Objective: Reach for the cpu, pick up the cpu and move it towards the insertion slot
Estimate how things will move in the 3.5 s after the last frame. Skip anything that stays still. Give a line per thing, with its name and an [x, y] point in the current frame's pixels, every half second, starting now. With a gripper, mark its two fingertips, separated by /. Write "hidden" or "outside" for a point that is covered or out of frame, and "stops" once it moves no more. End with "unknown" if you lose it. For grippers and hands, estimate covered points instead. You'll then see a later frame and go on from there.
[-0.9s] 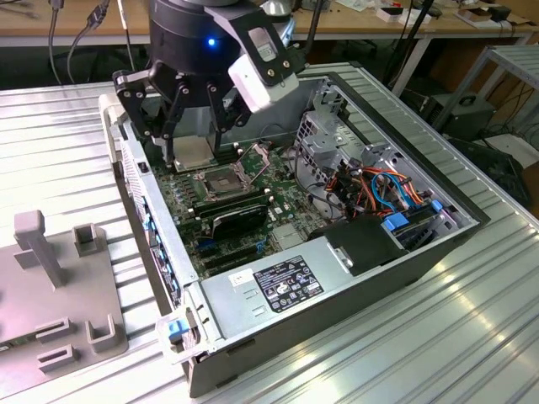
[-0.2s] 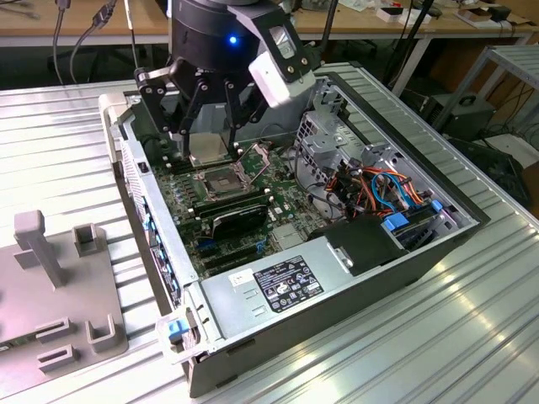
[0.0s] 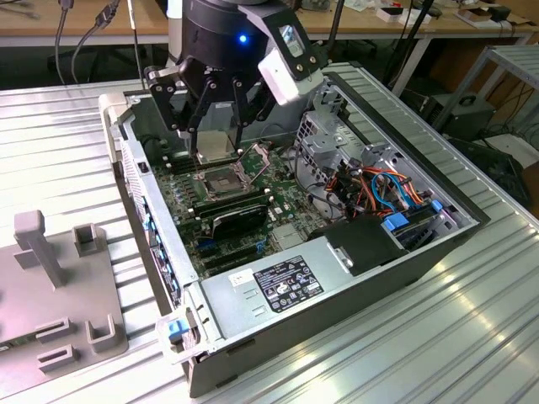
square silver CPU: [214, 146] [225, 142] [231, 138] [235, 135] [236, 128] [242, 124] stops
gripper: [231, 155]/[194, 161] [240, 151]/[205, 157] [248, 148]/[213, 154] [250, 142]/[217, 147] [251, 137]/[218, 142] [257, 132]/[225, 136] stops

